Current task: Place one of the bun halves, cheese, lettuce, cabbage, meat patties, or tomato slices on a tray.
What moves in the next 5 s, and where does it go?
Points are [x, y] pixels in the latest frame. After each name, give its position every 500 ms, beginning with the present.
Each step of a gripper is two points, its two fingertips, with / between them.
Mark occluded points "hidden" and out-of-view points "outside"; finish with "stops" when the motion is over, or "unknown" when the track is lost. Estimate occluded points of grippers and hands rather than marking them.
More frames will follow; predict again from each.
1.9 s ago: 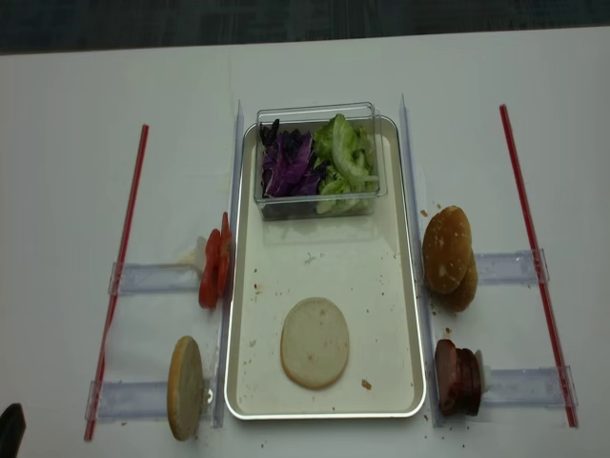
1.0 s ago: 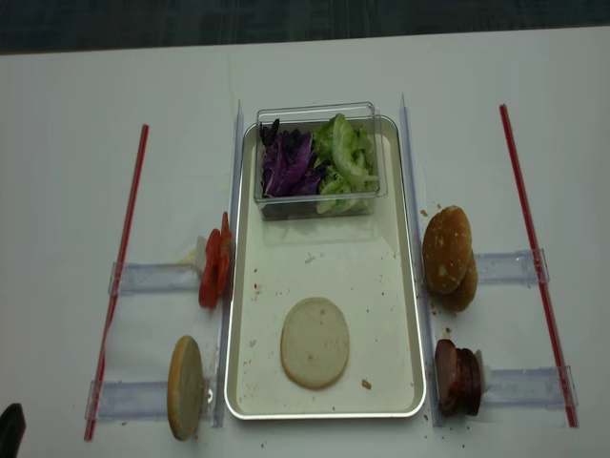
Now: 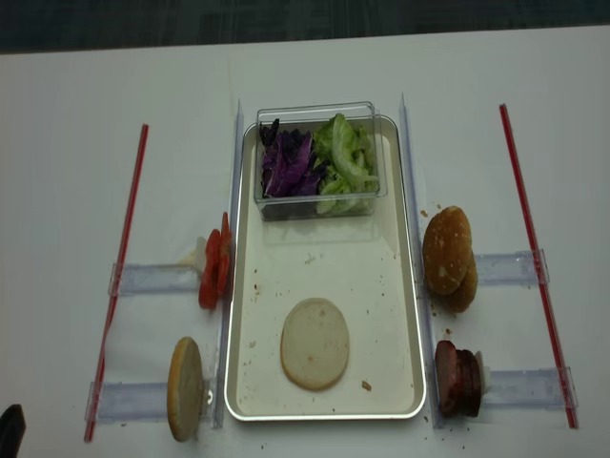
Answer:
right gripper: outside outside outside outside outside [586, 336]/[608, 332] [561, 260]/[602, 253] [530, 203]/[571, 196] [507, 158]/[547, 151] [490, 123]/[527, 117] [483, 98]/[519, 92]

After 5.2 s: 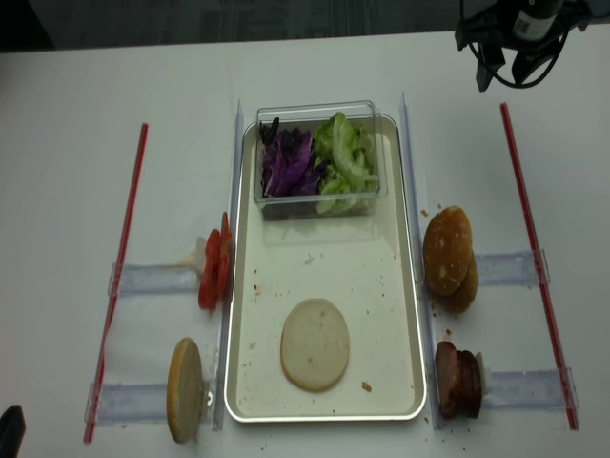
right gripper: [481, 92]/[518, 86] [474, 98]/[510, 92] [433, 107]/[468, 97] [379, 120]/[410, 105] [349, 143]/[378, 126] [340, 165]/[367, 148] [339, 179]/[363, 165] [342, 171]/[358, 161] [345, 158]/[354, 152] [345, 154]/[351, 150] [356, 179]/[362, 174]

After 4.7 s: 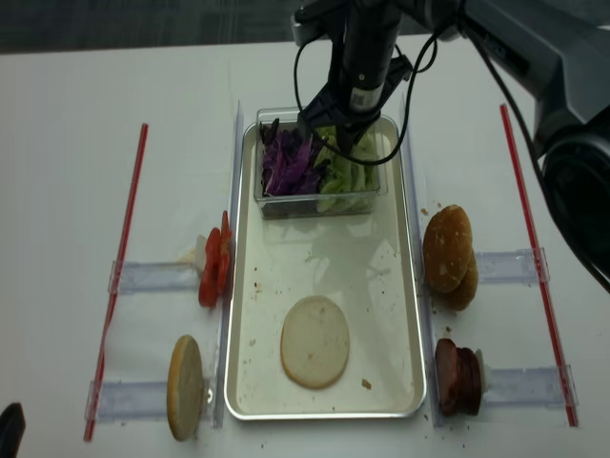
green lettuce leaf: [346, 139] [358, 170] [340, 230] [324, 279] [309, 319] [300, 325] [302, 328] [305, 328] stops
right gripper: [344, 155]/[350, 151] [364, 198]/[370, 193] [348, 260]/[354, 256] [331, 310]/[336, 306] [315, 349]/[321, 344] [309, 358]/[315, 354] [311, 360]/[317, 355] [309, 370]/[326, 351] [301, 386]/[342, 340] [299, 372]/[341, 325] [295, 336]/[336, 290]

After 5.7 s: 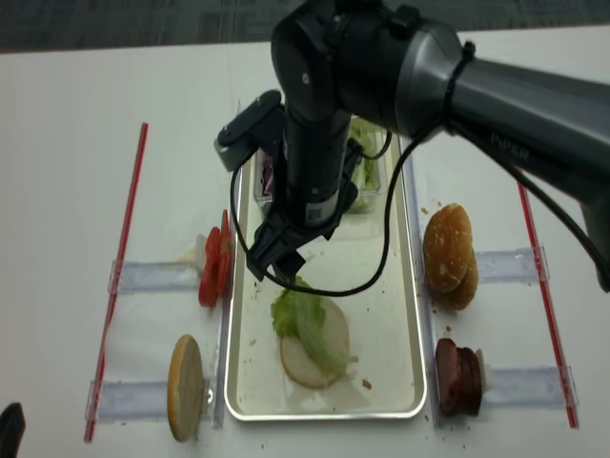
right gripper: [288, 284]/[330, 239] [348, 215]/[391, 182] [430, 148]/[477, 134] [498, 121]/[549, 119] [518, 129]/[570, 130] [529, 185]/[583, 186] [544, 259]/[601, 260] [555, 322]/[608, 324] [566, 377]/[608, 381] [585, 388]/[608, 392] outside

